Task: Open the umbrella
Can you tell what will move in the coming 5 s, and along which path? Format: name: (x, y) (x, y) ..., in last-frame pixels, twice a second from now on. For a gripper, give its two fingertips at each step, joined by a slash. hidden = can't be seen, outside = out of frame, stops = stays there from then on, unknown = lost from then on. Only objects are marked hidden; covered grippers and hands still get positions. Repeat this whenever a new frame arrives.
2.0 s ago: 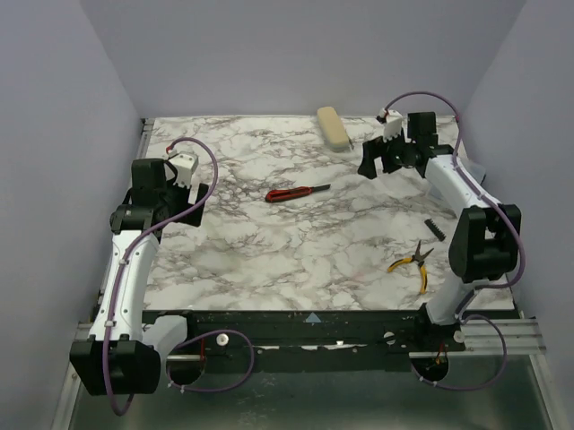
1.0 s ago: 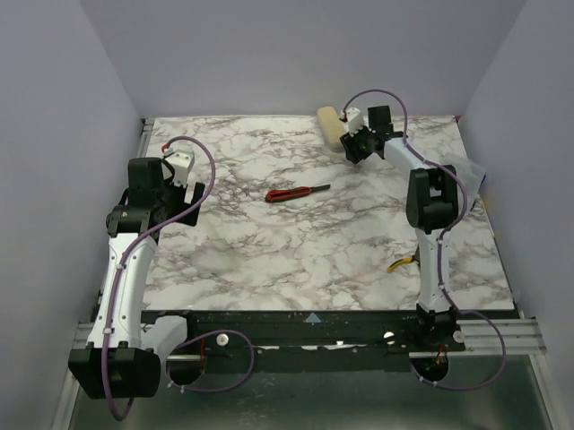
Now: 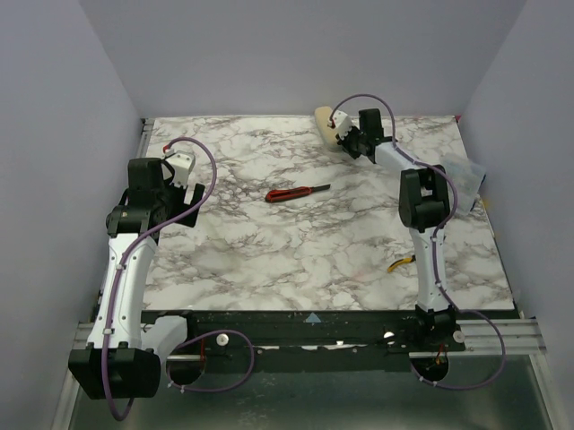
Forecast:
beige zippered case: (330, 128) (333, 155) (342, 191) (345, 213) (348, 211) (335, 233) (321, 254) (319, 257) (325, 262) (335, 264) (338, 266)
robot's left gripper: (159, 200)/(193, 211) (159, 200)/(193, 212) (164, 201)/(197, 213) (170, 198)/(202, 212) (179, 196)/(209, 215) (188, 198)/(217, 218) (229, 219)/(249, 243) (256, 232)/(274, 257) (275, 251)/(289, 273) (287, 252)/(300, 273) (292, 256)/(299, 270)
robot's right gripper: (345, 149)/(345, 149) (349, 174)/(349, 174) (356, 229)/(356, 227) (345, 218)/(345, 194) (374, 203)/(368, 179) (364, 230)/(355, 207) (359, 251)/(351, 221) (329, 265)/(317, 236) (338, 268)/(330, 248) (355, 275)/(347, 244) (351, 272)/(344, 241)

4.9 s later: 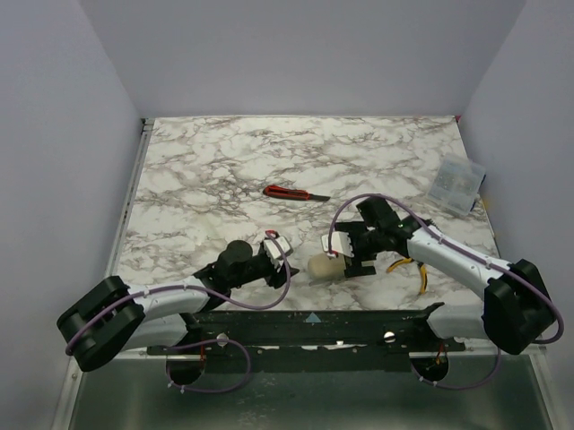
beige zippered case: (338, 265) (338, 267) (339, 268) (339, 268) (341, 268) (343, 268) (343, 267) (345, 263) (348, 257) (351, 253) (350, 253)
robot's left gripper: (291, 255)/(299, 270) (294, 260)/(301, 273) (304, 268)/(308, 278) (308, 275)/(311, 283) (310, 276)/(310, 277) (310, 269)/(310, 269) (311, 253)/(311, 254) (314, 264)/(316, 273) (329, 269)/(329, 278) (324, 267)/(326, 278) (320, 264)/(323, 278)
robot's right gripper: (350, 270)/(344, 239) (352, 279)/(344, 249) (355, 278)/(348, 254) (355, 277)/(349, 255) (356, 276)/(350, 255) (357, 274)/(348, 255) (353, 273)/(341, 256) (356, 264)/(342, 237) (367, 254)/(375, 225) (351, 232)/(373, 223) (346, 250)/(364, 248)

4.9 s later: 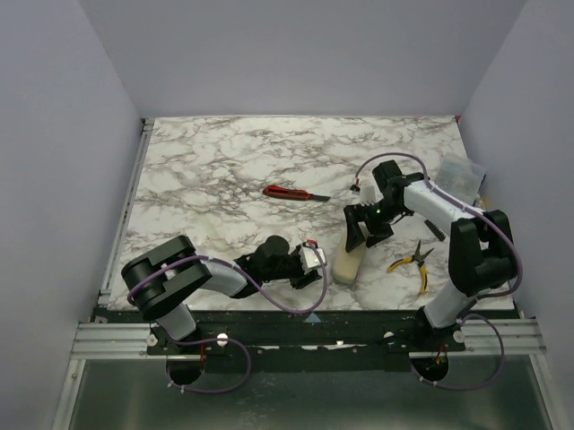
robot's left gripper: (319, 263)/(322, 277) (328, 270)/(330, 283) (332, 276)/(332, 278) (331, 273)/(331, 273) (324, 253)/(324, 253) (315, 233)/(315, 234) (314, 240)/(314, 241) (315, 246)/(315, 247) (318, 249)/(318, 249) (314, 249)/(315, 249) (311, 245)/(311, 245)
robot's right gripper: (347, 248)/(366, 245) (343, 249)/(359, 247) (341, 249)/(357, 249) (342, 247)/(354, 247) (342, 243)/(350, 240) (344, 246)/(348, 242) (351, 244)/(350, 235) (354, 241)/(352, 214) (351, 265)/(356, 239) (358, 263)/(359, 245) (363, 263)/(358, 245)

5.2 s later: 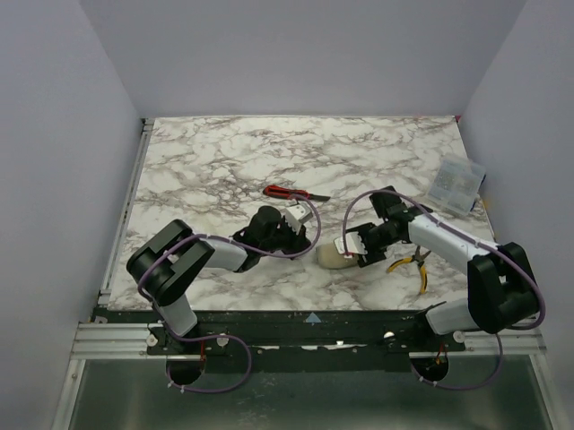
beige zippered case: (348, 253) (351, 251) (354, 250) (354, 250) (355, 250) (357, 249) (363, 248) (368, 249) (363, 245) (356, 239) (356, 239)
robot's left gripper: (311, 244)/(312, 246) (311, 255)/(318, 268) (322, 256)/(325, 262) (320, 255)/(321, 256) (321, 257)/(321, 258) (323, 262)/(324, 263) (331, 265)/(331, 265) (336, 263)/(336, 264) (335, 262)/(335, 262) (328, 264)/(328, 264) (330, 261)/(330, 262)
robot's right gripper: (361, 259)/(354, 241) (363, 255)/(356, 238) (365, 256)/(357, 239) (366, 257)/(357, 242) (366, 256)/(353, 238) (362, 241)/(363, 210) (363, 212)/(387, 211) (361, 225)/(388, 231) (359, 224)/(385, 233) (335, 187)/(359, 193) (360, 228)/(388, 235)

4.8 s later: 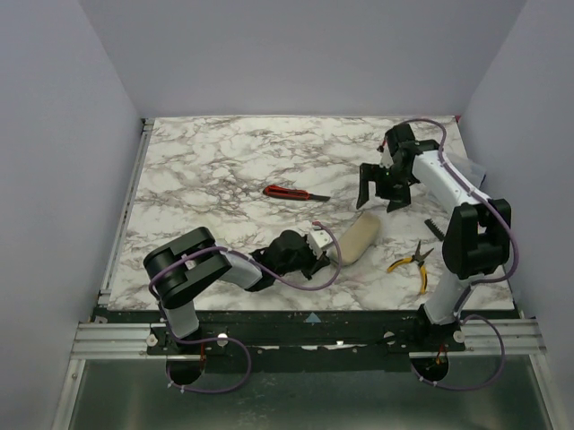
beige zippered case: (356, 239) (355, 239) (352, 237) (347, 233) (347, 233) (348, 234) (352, 233) (350, 237) (346, 241) stops
robot's left gripper: (330, 262)/(330, 262) (331, 262)/(331, 263) (326, 259)/(326, 259) (319, 248)/(320, 249) (326, 239)/(326, 239) (331, 230)/(331, 231) (331, 229)/(333, 230) (309, 216)/(326, 230) (300, 215)/(318, 229) stops
robot's right gripper: (358, 206)/(386, 210) (350, 223)/(375, 233) (355, 230)/(360, 232) (354, 225)/(356, 226) (349, 225)/(351, 225) (349, 226)/(351, 226) (350, 225)/(353, 225) (347, 224)/(358, 224) (336, 220)/(344, 221) (373, 207)/(375, 208) (357, 235)/(364, 238)

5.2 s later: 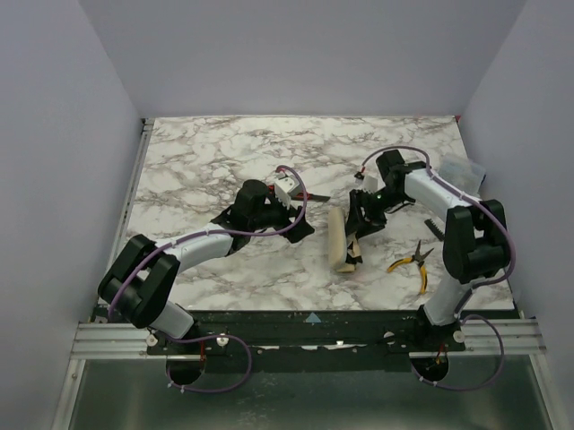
beige zippered case: (342, 240) (338, 237) (354, 218) (397, 172) (399, 169) stops
beige and black folding umbrella: (350, 243) (348, 240) (363, 221) (405, 167) (410, 140) (411, 114) (374, 106) (337, 99) (339, 95) (341, 90) (345, 85)
robot's left gripper: (299, 214)/(314, 230) (297, 213)/(313, 228) (292, 210)/(309, 226) (283, 188)/(301, 203) (276, 181)/(297, 197) (267, 171)/(290, 187) (274, 142)/(296, 160) (298, 140)/(313, 156) (311, 156)/(311, 156) (304, 169)/(305, 169) (297, 197)/(297, 197)
robot's right gripper: (345, 233)/(356, 236) (334, 236)/(353, 233) (358, 222)/(359, 222) (407, 162)/(409, 162) (413, 148)/(415, 148) (415, 111)/(418, 111) (378, 80)/(379, 81) (340, 100)/(341, 101) (342, 97)/(342, 98) (347, 84)/(348, 84) (359, 66)/(360, 67)

